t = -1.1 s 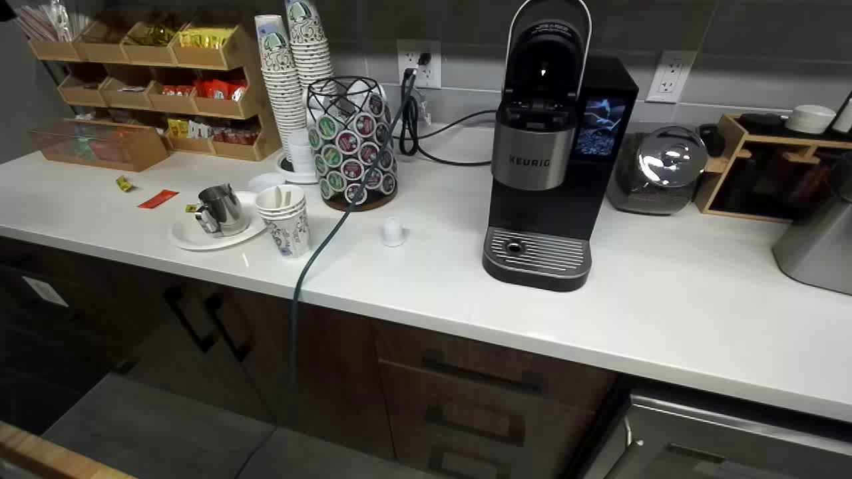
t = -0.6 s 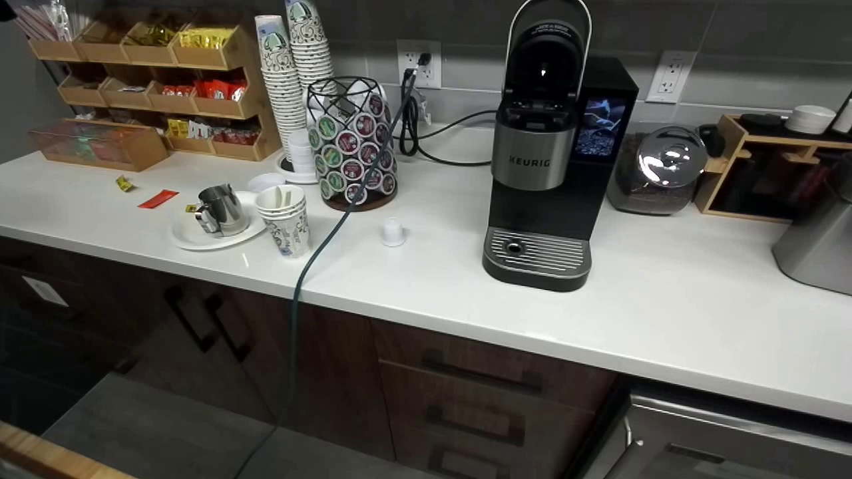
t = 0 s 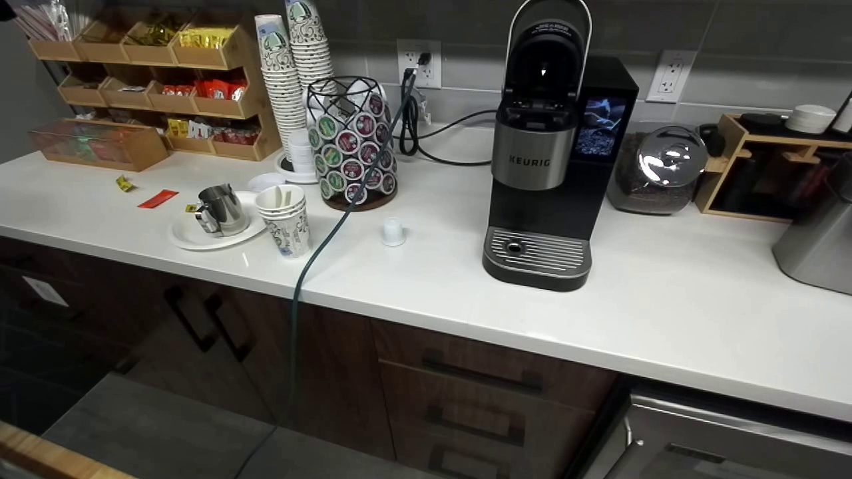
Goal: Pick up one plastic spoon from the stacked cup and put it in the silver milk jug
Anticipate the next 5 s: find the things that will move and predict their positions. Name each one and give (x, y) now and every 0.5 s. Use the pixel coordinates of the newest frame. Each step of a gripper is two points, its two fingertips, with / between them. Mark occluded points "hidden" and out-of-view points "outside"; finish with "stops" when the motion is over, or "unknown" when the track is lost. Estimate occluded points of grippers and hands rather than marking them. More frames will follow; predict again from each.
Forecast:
gripper: (9, 18)/outside (9, 18)/outside (13, 18)/outside (53, 22)/outside (97, 55)/(47, 43) (105, 59)/(54, 48) (205, 121)/(155, 120) (243, 158)/(195, 157) (256, 171)/(198, 172) (273, 183)/(218, 184) (292, 186)/(250, 188)

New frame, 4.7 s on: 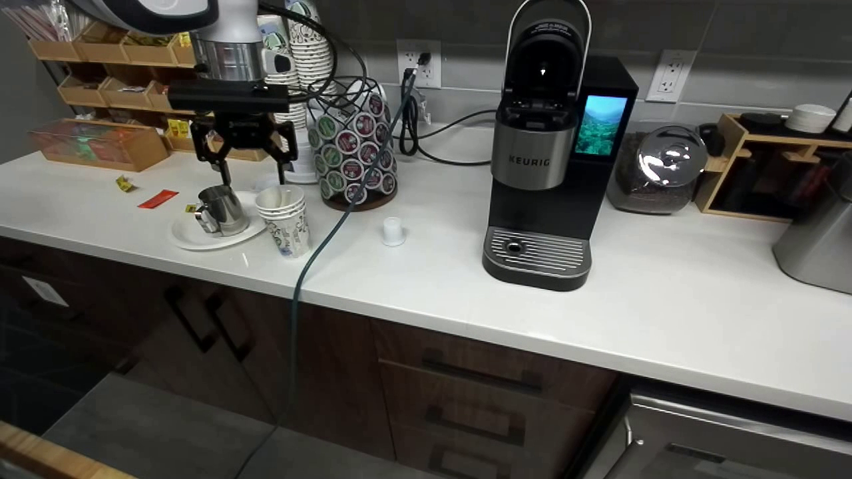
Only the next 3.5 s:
plastic spoon: (282, 217) (282, 217) (274, 216) (220, 162) (181, 132) (186, 164) (197, 183) (208, 202)
short stack of patterned paper cups: (285, 221) (284, 221) (273, 221) (268, 220) stops
gripper: (282, 184)/(231, 186) (292, 191)/(260, 192) (279, 194)/(276, 194) (244, 132)/(241, 133) (168, 101)/(165, 103) (191, 147)/(189, 148) (207, 173)/(205, 174) (203, 183)/(174, 191)

